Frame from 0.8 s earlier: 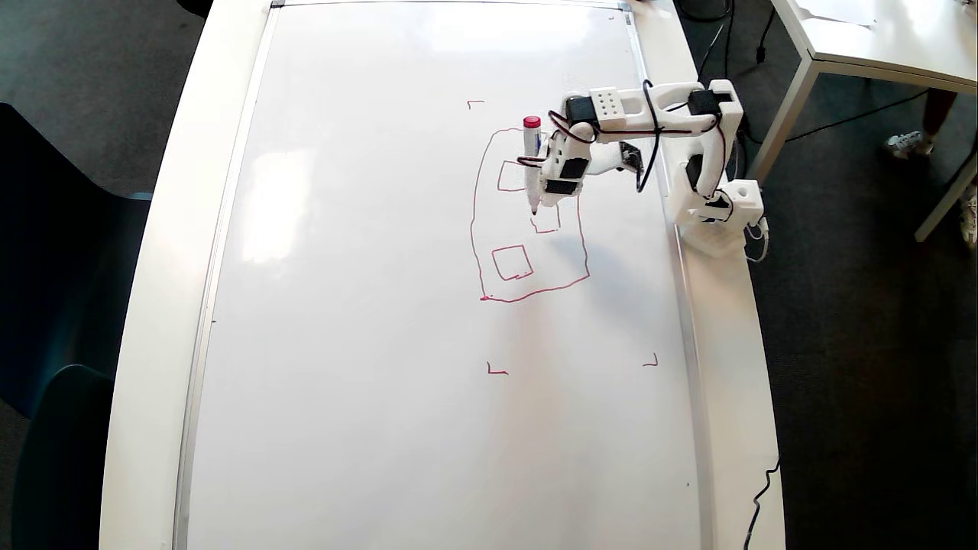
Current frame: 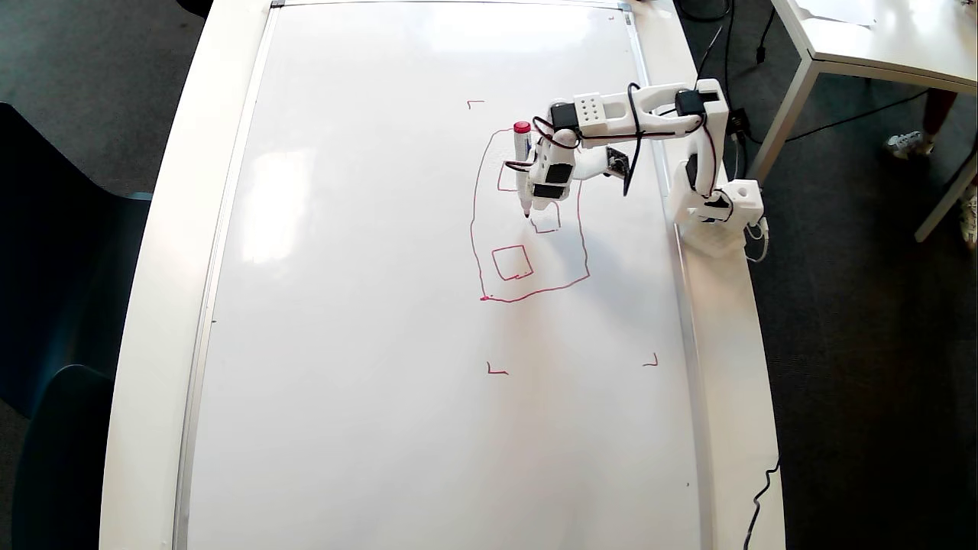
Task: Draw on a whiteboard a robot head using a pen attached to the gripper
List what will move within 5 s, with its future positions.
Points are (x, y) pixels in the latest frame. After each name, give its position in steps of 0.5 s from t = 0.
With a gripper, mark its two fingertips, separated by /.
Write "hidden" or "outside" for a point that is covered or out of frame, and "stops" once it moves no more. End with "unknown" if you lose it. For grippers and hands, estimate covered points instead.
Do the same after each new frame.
red-capped whiteboard marker: (524, 170) (529, 173) (530, 159) (520, 147) (495, 156) (473, 169) (476, 177) (466, 176) (444, 178) (442, 189) (426, 189)
gripper: (540, 207)/(540, 207) (548, 209)/(548, 209) (548, 195)/(548, 195) (535, 175)/(535, 175) (503, 200)/(503, 200) (483, 208)/(483, 208) (493, 215)/(493, 215) (476, 215)/(476, 215) (453, 219)/(453, 219) (454, 235)/(454, 235) (429, 235)/(429, 235)

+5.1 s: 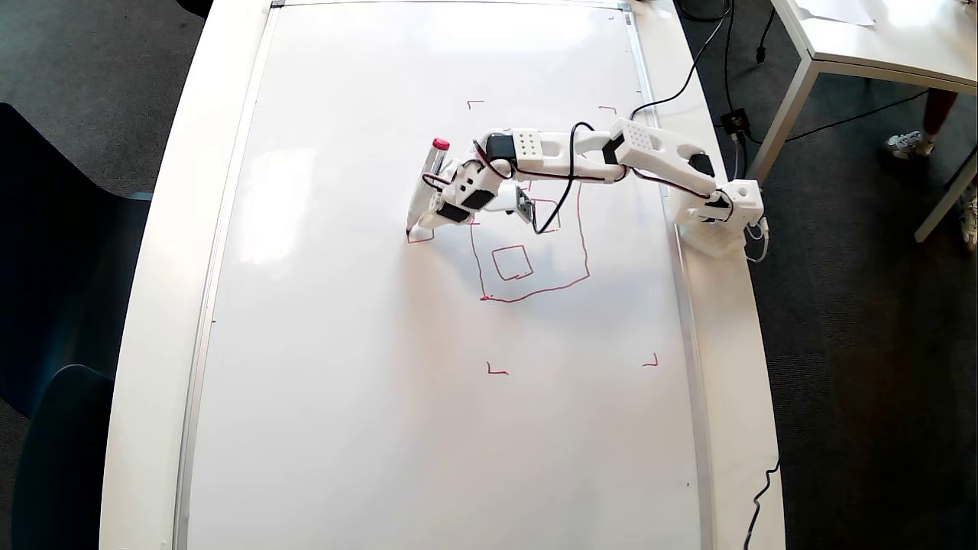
red-capped whiteboard marker: (425, 186) (434, 157) (442, 168) (454, 164) (500, 109) (568, 94) (613, 76) (657, 68) (703, 63) (736, 61) (746, 65)
gripper: (429, 228)/(429, 228) (441, 199)/(441, 199) (462, 211)/(462, 211) (443, 206)/(443, 206) (473, 150)/(473, 150) (532, 108)/(532, 108) (574, 72)/(574, 72) (636, 41)/(636, 41) (725, 42)/(725, 42) (768, 52)/(768, 52) (787, 61)/(787, 61)

